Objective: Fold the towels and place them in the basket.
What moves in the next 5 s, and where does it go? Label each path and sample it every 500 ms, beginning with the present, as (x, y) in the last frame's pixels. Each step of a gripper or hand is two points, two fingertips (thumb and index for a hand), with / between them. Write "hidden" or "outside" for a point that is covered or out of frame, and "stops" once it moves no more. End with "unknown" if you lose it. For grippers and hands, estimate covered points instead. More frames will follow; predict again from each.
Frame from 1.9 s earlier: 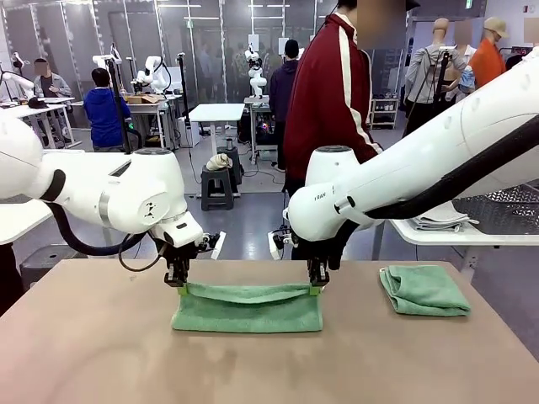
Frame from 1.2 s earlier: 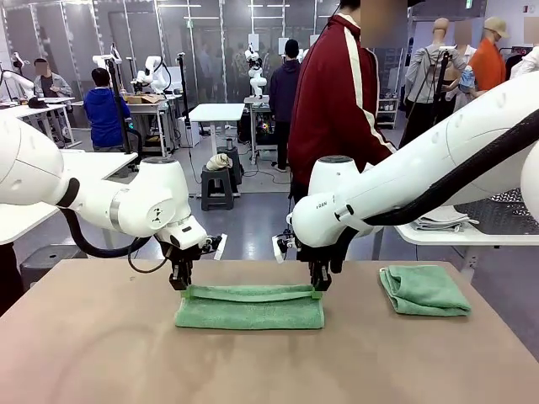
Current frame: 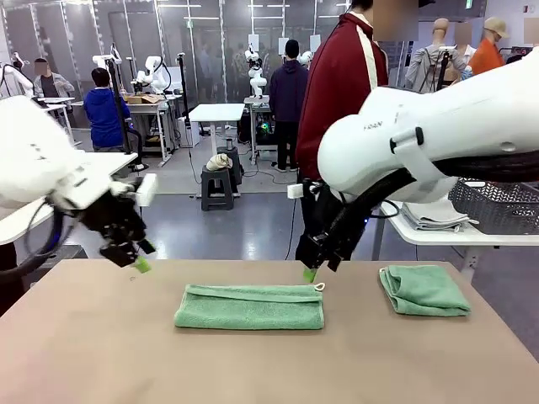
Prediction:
hand on the left: outside outside outside outside outside (376, 172)/(373, 178) (382, 173)/(379, 181) (396, 171)/(392, 179) (397, 170)/(393, 178) (403, 170)/(399, 178) outside
hand on the right: outside outside outside outside (388, 154)/(399, 153) (388, 170)/(398, 167) (387, 170)/(395, 173) outside outside outside outside
robot's left gripper: (151, 269)/(157, 252) (118, 265)/(127, 247) (107, 269)/(120, 253) stops
robot's right gripper: (330, 269)/(307, 279) (336, 288)/(305, 289) (339, 289)/(308, 289) (341, 294)/(310, 292) (339, 300)/(310, 298) (330, 304)/(301, 299) (329, 308)/(300, 302) (328, 311)/(301, 306) (320, 315)/(307, 312) (314, 313)/(312, 313) (315, 313)/(314, 313)

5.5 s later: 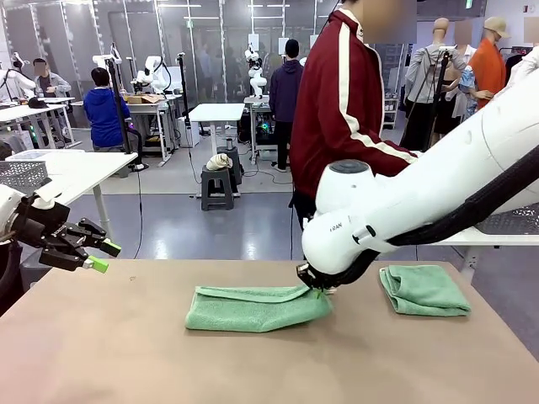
green towel with white tag: (257, 308) (243, 307) (226, 305) (223, 305) stops
dark gray plastic basket: (502, 205) (502, 205) hidden hidden (502, 205) (502, 205) (502, 205) (502, 205) (483, 196) (436, 175) hidden
hand on the left: outside (467, 201)/(468, 209) outside outside outside outside (439, 212)/(441, 227) (442, 218)/(441, 233) (445, 219)/(443, 234) (446, 216)/(442, 231) (439, 210)/(432, 221)
robot's right gripper: (321, 297)/(319, 297) (277, 283)/(275, 283) (212, 294)/(211, 294) (198, 295)/(196, 295) (200, 305)/(183, 308) (217, 281)/(194, 284) (273, 265)/(240, 267) (275, 267)/(241, 268) (274, 266)/(240, 267) (273, 266)/(240, 267) (267, 291)/(235, 287)

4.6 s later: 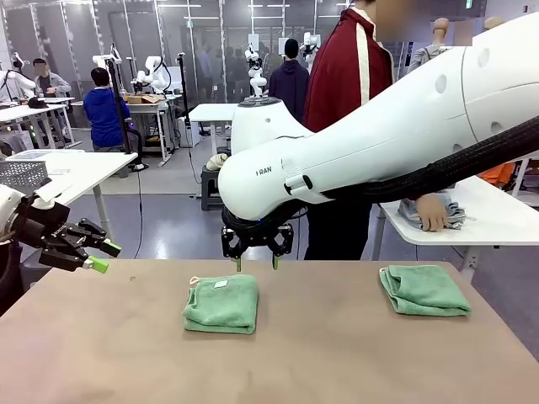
green towel with white tag: (221, 305) (221, 305) (221, 305) (221, 305) (221, 305) (221, 305) (224, 305) (271, 291) (324, 281) (362, 269) (358, 272)
hand on the left: (446, 215)/(441, 230) (439, 210)/(432, 221) outside (425, 127)/(431, 134) (427, 125)/(433, 132) outside outside outside outside outside outside
robot's right gripper: (273, 266)/(239, 267) (268, 298)/(236, 293) (269, 304)/(240, 297) (264, 307)/(235, 299) (251, 304)/(234, 299) (245, 305)/(244, 305) (246, 304)/(244, 304) (284, 271)/(282, 271) (331, 255)/(329, 255) (368, 243)/(366, 243) (362, 246)/(360, 246)

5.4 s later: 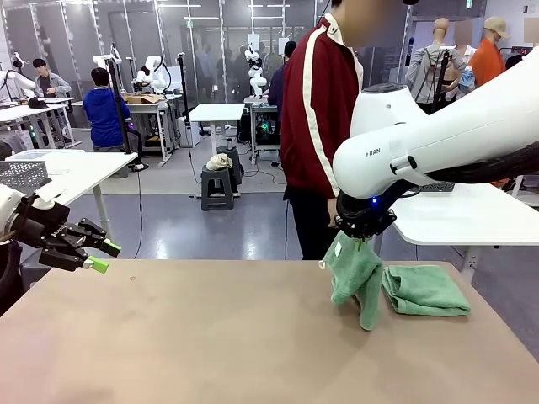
green towel with white tag: (355, 274) (372, 259) (387, 251) (409, 260) (423, 273) (430, 280) (429, 281) (429, 281) (429, 281) (429, 281) (428, 276)
hand on the left: (341, 221)/(338, 229) (339, 221)/(334, 230) (327, 225)/(323, 232) (274, 237)/(269, 243) (245, 242)/(239, 247) (248, 238)/(242, 243) (258, 227)/(254, 234) (258, 226)/(254, 233) (250, 229)/(246, 236) (229, 237)/(226, 245) (223, 241)/(220, 250)
hand on the right: outside outside (354, 202)/(353, 209) (338, 217)/(340, 223) (327, 224)/(329, 230) (332, 226)/(334, 232) (342, 228)/(343, 235) (346, 230)/(347, 237) (345, 231)/(347, 239) (338, 234)/(342, 242) (350, 235)/(357, 243)
robot's right gripper: (364, 247)/(362, 247) (380, 234)/(378, 234) (397, 225)/(395, 225) (424, 243)/(422, 243) (454, 274)/(452, 274) (468, 280)/(451, 278) (479, 253)/(458, 251) (536, 166)/(504, 162) outside/(525, 147) stops

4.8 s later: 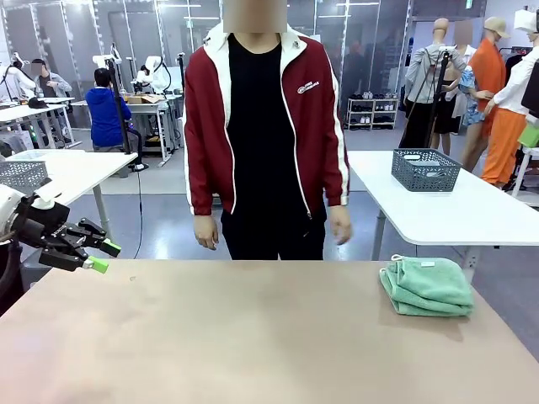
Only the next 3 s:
green towel with white tag: (429, 281) (427, 269) (426, 257) (423, 192) (424, 155) (426, 160) (428, 163)
folded green towel: (424, 291) (426, 281) (428, 270) (428, 204) (427, 165) (428, 170) (428, 173)
hand on the left: (217, 242)/(214, 250) (233, 241)/(229, 249) (248, 241)/(245, 248) (267, 253)/(263, 261) (295, 251)/(290, 259) (327, 234)/(321, 241) (346, 224)/(340, 231)
hand on the right: (334, 235)/(339, 244) (375, 234)/(384, 242) (415, 234)/(429, 239) (426, 178)/(437, 177) (421, 146)/(429, 142) (419, 155)/(427, 152) (418, 160)/(426, 158)

